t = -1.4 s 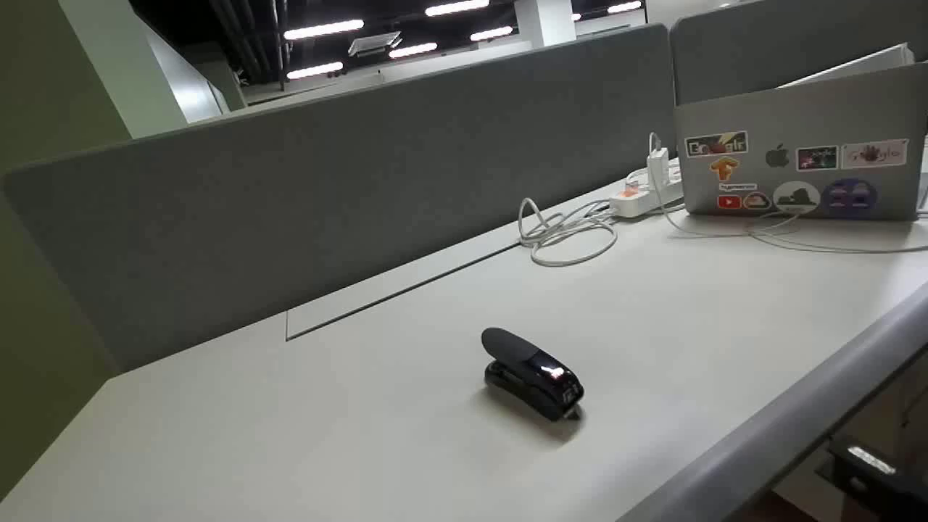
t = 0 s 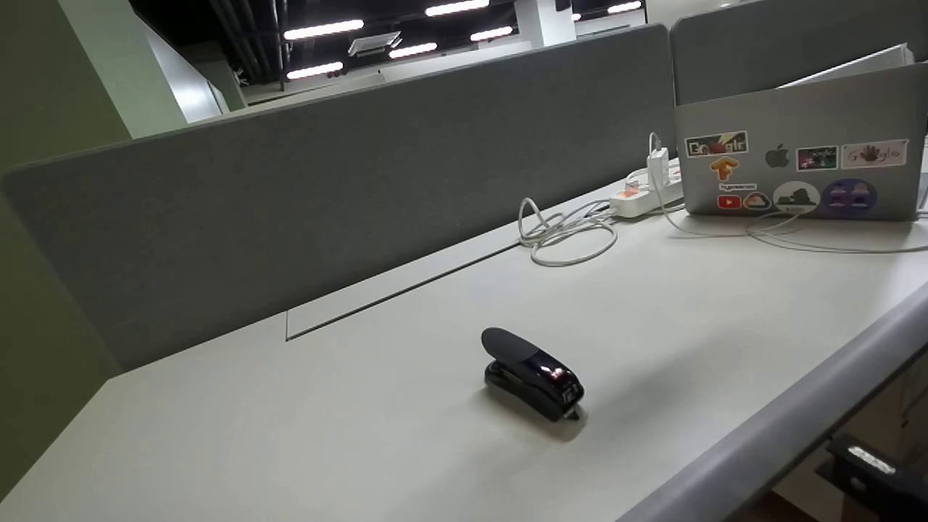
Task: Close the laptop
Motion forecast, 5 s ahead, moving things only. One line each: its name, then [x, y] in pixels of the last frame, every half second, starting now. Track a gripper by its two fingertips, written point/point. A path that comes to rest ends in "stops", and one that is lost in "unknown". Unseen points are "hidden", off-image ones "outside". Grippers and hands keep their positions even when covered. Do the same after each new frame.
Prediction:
black robot gripper: outside [642, 94]/[710, 71] [668, 104]/[737, 79] [675, 111]/[735, 83] [698, 124]/[748, 101] [726, 127]/[772, 108] [752, 116]/[799, 99] [770, 110]/[822, 90] [793, 106]/[852, 86] [814, 119]/[880, 100] [820, 129]/[888, 110]

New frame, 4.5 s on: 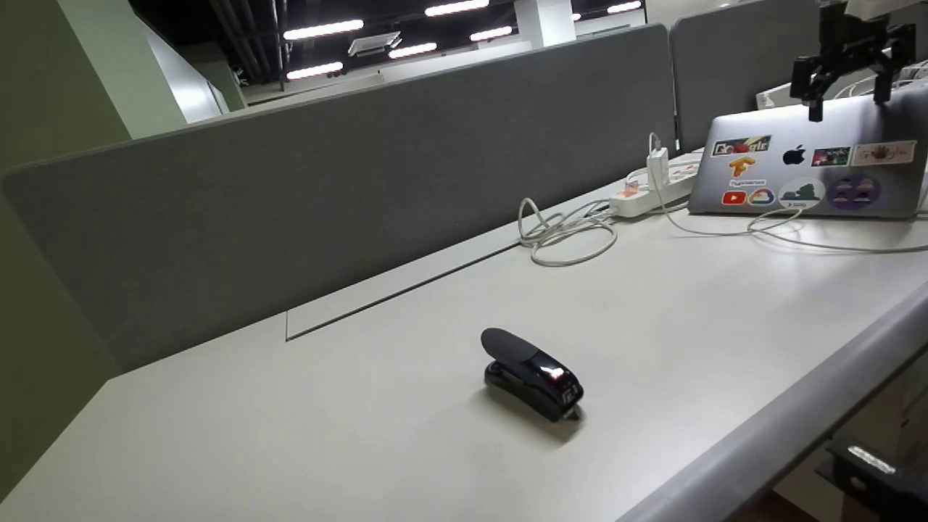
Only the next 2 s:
silver laptop with stickers: [813, 157] [815, 162] [815, 164] [816, 172] [815, 181]
black robot gripper: [815, 120]/[882, 101] [820, 130]/[888, 111] [817, 138]/[885, 119] [812, 152]/[879, 136] [808, 168]/[873, 154]

